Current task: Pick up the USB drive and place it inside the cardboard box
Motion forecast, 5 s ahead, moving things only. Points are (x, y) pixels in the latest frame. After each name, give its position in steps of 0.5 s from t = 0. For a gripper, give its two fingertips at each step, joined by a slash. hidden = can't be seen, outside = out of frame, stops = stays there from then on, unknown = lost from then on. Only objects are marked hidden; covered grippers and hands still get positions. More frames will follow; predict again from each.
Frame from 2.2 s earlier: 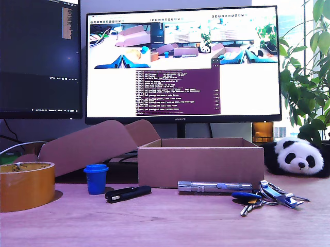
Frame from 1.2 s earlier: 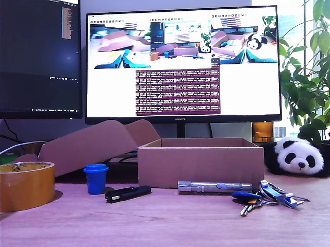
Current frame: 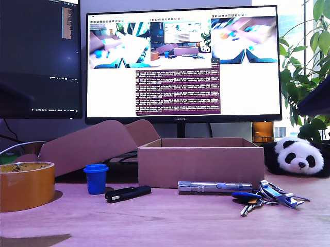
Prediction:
black USB drive: (128, 194) (128, 194) (128, 194) (128, 194) (128, 194) (128, 194) (128, 194) (128, 194) (130, 193) (135, 188) (153, 151)
left gripper: (32, 101)/(34, 98) (78, 145)/(81, 140) (117, 165)/(115, 162) (122, 174)/(102, 172) (125, 178)/(105, 176) (120, 184)/(100, 180) (123, 187)/(105, 184) (124, 199)/(110, 196) (123, 199)/(112, 196) (126, 195)/(117, 194) (143, 161)/(135, 159)
right gripper: (300, 113)/(298, 107) (283, 135)/(279, 129) (284, 148)/(281, 141) (285, 148)/(281, 142) (283, 146)/(279, 139) (283, 146)/(278, 138) (283, 144)/(278, 137) (281, 142)/(277, 135) stops

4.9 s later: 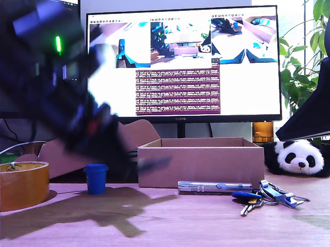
black USB drive: (149, 166) (171, 88) (199, 78) (211, 107) (210, 132) hidden hidden hidden hidden hidden hidden
left gripper: (137, 177)/(129, 175) (164, 97)/(158, 95) (200, 84)/(194, 83) (217, 111)/(210, 109) (210, 139)/(203, 139) (204, 155)/(197, 155) (206, 146)/(198, 147) (204, 107)/(198, 107) (202, 67)/(198, 67) (158, 69)/(156, 68) (96, 95)/(97, 93)
right gripper: (280, 141)/(276, 134) (280, 141)/(276, 134) (280, 141)/(276, 134) (280, 141)/(276, 134) (280, 141)/(276, 134) (280, 141)/(276, 134) (282, 139)/(278, 132) (292, 129)/(288, 123) (302, 119)/(299, 113) outside outside

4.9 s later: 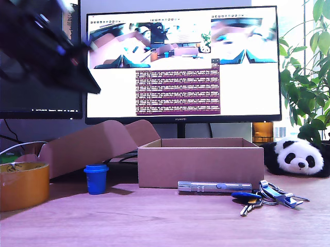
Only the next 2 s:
left gripper: (100, 93)/(100, 90) (84, 106)/(85, 103) (44, 127)/(45, 123) outside outside

